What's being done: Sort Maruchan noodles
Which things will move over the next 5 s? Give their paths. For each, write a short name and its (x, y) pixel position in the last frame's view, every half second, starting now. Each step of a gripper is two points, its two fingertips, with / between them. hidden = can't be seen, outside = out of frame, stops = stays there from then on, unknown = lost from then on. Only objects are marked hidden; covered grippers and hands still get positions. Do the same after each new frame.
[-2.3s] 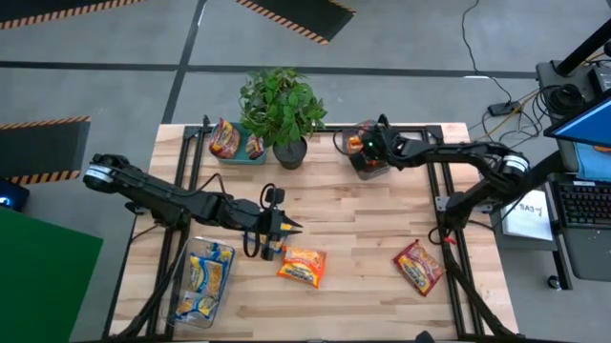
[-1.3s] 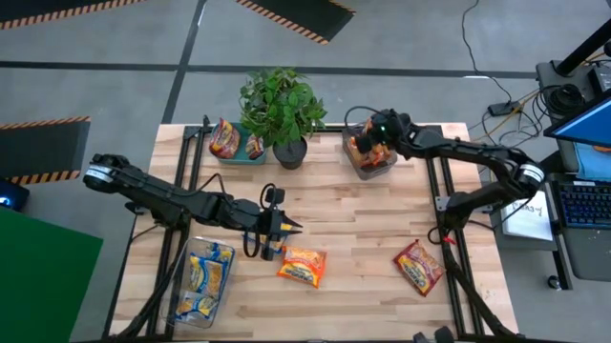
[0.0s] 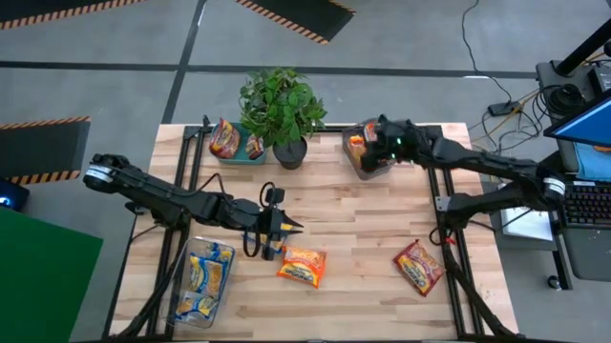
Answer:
dark red ramen packet: (419, 268) (419, 268) (419, 268) (419, 268) (391, 262) (344, 253) (345, 253) (340, 253) stops
robot's left gripper: (303, 228)/(303, 230) (304, 234)/(304, 237) (309, 242)/(309, 245) (310, 242)/(309, 245) (312, 241)/(312, 243) (320, 246)/(320, 248) (333, 252)/(333, 255) stops
robot's right gripper: (364, 143)/(364, 143) (360, 201)/(360, 201) (386, 254)/(386, 254) (436, 262)/(436, 262) (360, 247)/(360, 247) (352, 252)/(352, 252) (358, 251)/(358, 251) (358, 251)/(361, 245) (349, 245)/(359, 232) (347, 248)/(356, 236) (339, 254)/(347, 243)

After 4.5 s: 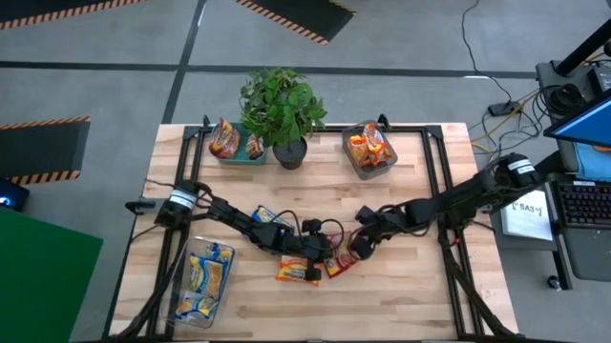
dark red ramen packet: (339, 253) (338, 254) (337, 254) (337, 254) (337, 254) (336, 236) (343, 222) (347, 217) stops
robot's left gripper: (331, 253)/(331, 255) (333, 251)/(333, 253) (333, 251)/(333, 253) (334, 251)/(334, 253) (332, 248)/(332, 250) (332, 239)/(332, 241) (336, 248)/(336, 251) (325, 224)/(326, 228) (327, 211)/(331, 229) (337, 208)/(342, 229) (338, 210)/(342, 223)
robot's right gripper: (347, 248)/(356, 236) (339, 254)/(347, 243) (334, 257)/(339, 245) (335, 253)/(338, 247) (335, 250)/(336, 249) (335, 242)/(335, 241) (346, 214)/(346, 213) stops

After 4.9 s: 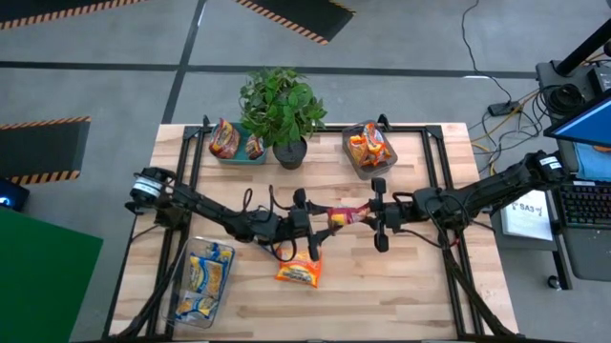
dark red ramen packet: (348, 216) (348, 216) (347, 217) (347, 217) (347, 217) (345, 214) (337, 216) (313, 222) (298, 223) stops
robot's left gripper: (338, 209)/(342, 224) (339, 210)/(342, 224) (339, 210)/(342, 222) (340, 213)/(341, 220) (340, 214)/(341, 219) (338, 214)/(340, 219) (329, 213)/(331, 219) (315, 217)/(317, 222) (301, 220)/(305, 229) (296, 215)/(304, 229) (297, 215)/(304, 227)
robot's right gripper: (347, 216)/(346, 215) (347, 217)/(346, 215) (347, 217)/(346, 216) (346, 218)/(346, 214) (347, 221)/(346, 209) (348, 223)/(346, 203) (360, 218)/(358, 196) stops

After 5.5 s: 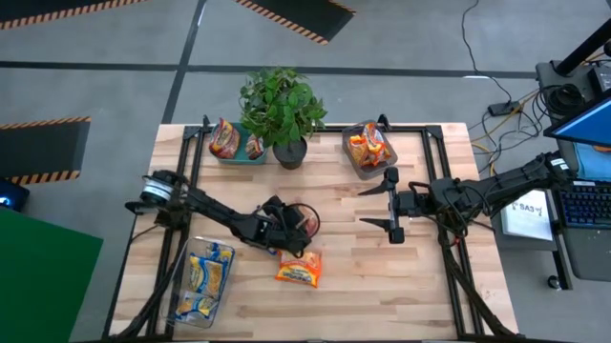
dark red ramen packet: (299, 225) (303, 225) (306, 226) (308, 226) (309, 227) (310, 227) (311, 226) (312, 216) (308, 210) (303, 207) (303, 206)
robot's left gripper: (299, 207)/(308, 218) (319, 216)/(326, 228) (313, 216)/(317, 231) (295, 202)/(301, 215) (295, 207)/(302, 218) (302, 213)/(308, 223) (304, 218)/(304, 219) (314, 215)/(314, 215) (309, 200)/(309, 200) (299, 207)/(300, 209) (299, 207)/(308, 224)

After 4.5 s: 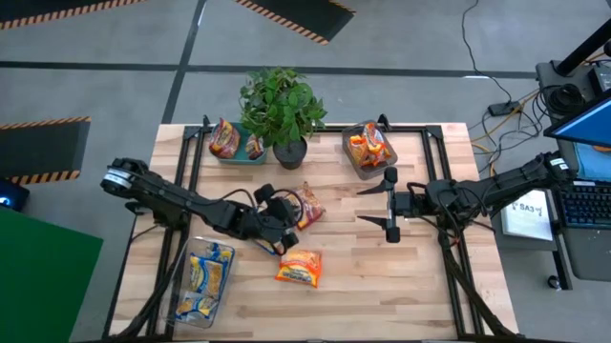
dark red ramen packet: (303, 207) (303, 206) (302, 205) (302, 204) (300, 199) (245, 171) (211, 146) (219, 125) (229, 122) (237, 135) (239, 145)
robot's left gripper: (299, 207)/(300, 209) (299, 207)/(308, 224) (303, 205)/(312, 219) (304, 208)/(308, 213) (305, 202)/(307, 204) (256, 177)/(258, 178) (220, 148)/(222, 147) (218, 116)/(220, 115) (236, 123)/(238, 122) (247, 130)/(250, 128) (246, 131)/(251, 129)

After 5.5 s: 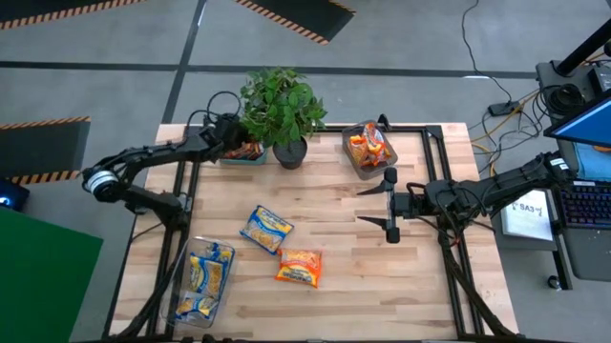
orange ramen packet: (299, 267) (299, 267) (299, 267) (299, 267) (299, 267) (299, 267) (299, 267) (304, 259) (313, 244) (317, 235) (315, 234)
robot's left gripper: (244, 133)/(249, 132) (245, 134)/(251, 134) (268, 168)/(273, 172) (285, 220)/(287, 226) (296, 241)/(298, 248) (302, 265)/(302, 273) (298, 267)/(298, 274) (298, 264)/(298, 270) (319, 249)/(319, 254) (307, 237)/(307, 242) (303, 235)/(304, 240)
robot's right gripper: (357, 216)/(357, 196) (357, 216)/(357, 196) (352, 221)/(352, 203) (340, 252)/(337, 238) (358, 269)/(361, 253) (383, 276)/(383, 258) (376, 278)/(374, 261) (372, 276)/(372, 262) (357, 258)/(363, 247) (344, 232)/(351, 222) (338, 229)/(345, 220)

